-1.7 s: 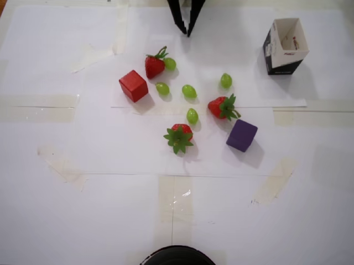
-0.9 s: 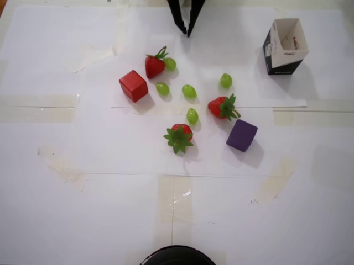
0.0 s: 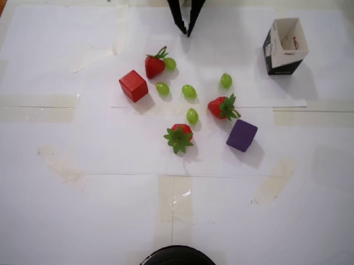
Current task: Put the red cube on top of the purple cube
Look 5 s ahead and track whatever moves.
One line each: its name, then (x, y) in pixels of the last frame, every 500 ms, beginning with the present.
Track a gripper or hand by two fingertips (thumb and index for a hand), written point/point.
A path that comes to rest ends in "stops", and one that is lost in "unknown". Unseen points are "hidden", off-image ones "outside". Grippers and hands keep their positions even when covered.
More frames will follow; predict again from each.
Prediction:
black gripper: (185, 33)/(189, 36) (185, 33)/(189, 36) (184, 34)/(188, 37) (179, 34)/(183, 36) (161, 22)/(165, 25) (143, 11)/(147, 14) (128, 30)/(137, 29) (115, 57)/(128, 50) (118, 75)/(137, 62) (121, 93)/(147, 75) (116, 99)/(146, 81)

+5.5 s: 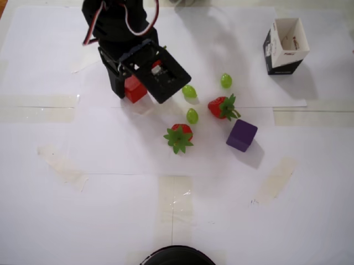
red cube: (134, 87) (136, 85) (136, 80) (145, 67) (194, 82) (232, 101) (249, 116) (251, 124) (250, 127) (249, 129) (248, 130)
black gripper: (122, 98)/(148, 81) (125, 93)/(147, 79) (124, 87)/(146, 73) (131, 78)/(154, 61) (178, 94)/(203, 78) (215, 114)/(241, 99) (232, 129)/(257, 114) (235, 136)/(259, 120) (234, 138)/(259, 123) (233, 144)/(258, 124) (229, 148)/(258, 122)

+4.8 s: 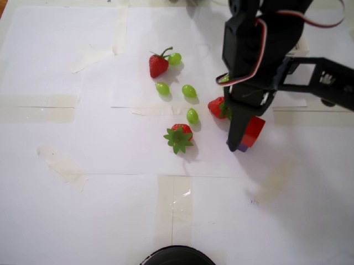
red cube: (248, 130) (248, 129) (248, 129) (248, 129) (248, 129) hidden hidden hidden hidden hidden (236, 35)
purple cube: (242, 135) (242, 135) (242, 135) (242, 135) (242, 135) hidden hidden hidden (173, 109) stops
black gripper: (232, 151)/(258, 124) (224, 143)/(258, 119) (208, 100)/(232, 85) (192, 58)/(206, 52) (176, 15)/(180, 18) (179, 13)/(183, 16) (183, 10)/(187, 14) outside outside (185, 13)/(190, 16) (186, 13)/(190, 17)
human hand: outside outside outside outside outside outside (234, 123)/(223, 131) (176, 45)/(165, 52) (176, 57)/(167, 60) (223, 20)/(214, 29) outside

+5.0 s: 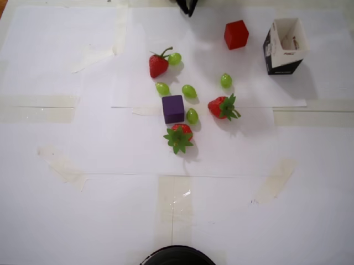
red cube: (236, 35) (236, 35) (236, 35) (236, 35) (236, 35) (236, 35) (236, 35) (236, 35) (233, 31) (229, 27) (218, 36)
black gripper: (186, 13)/(190, 17) outside outside (239, 7)/(244, 8) (237, 14)/(249, 12) (228, 26)/(251, 20) (220, 41)/(254, 32) (218, 47)/(253, 39) (217, 44)/(247, 36) (216, 40)/(241, 31) (207, 49)/(229, 39)

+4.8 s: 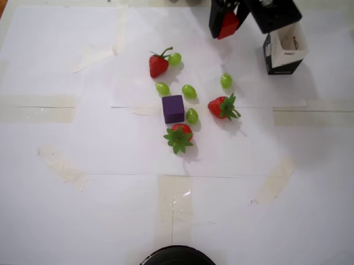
red cube: (227, 25) (206, 52) (188, 75) (177, 93) (176, 101) stops
black gripper: (215, 38)/(237, 28) (194, 67)/(218, 57) (176, 91)/(202, 82) (167, 108)/(192, 98) (165, 116)/(190, 106) (159, 114)/(190, 106) (145, 110)/(190, 104) (131, 97)/(191, 92) (128, 62)/(195, 54) outside outside

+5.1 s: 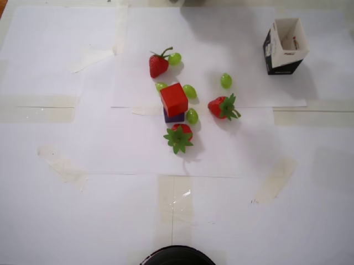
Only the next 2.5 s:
black gripper: outside (184, 12)/(188, 15) (189, 33)/(192, 36) (187, 33)/(191, 36) stops
human hand: outside outside (334, 10)/(350, 29) (335, 8)/(350, 28) (336, 6)/(351, 26) (337, 4)/(352, 25)

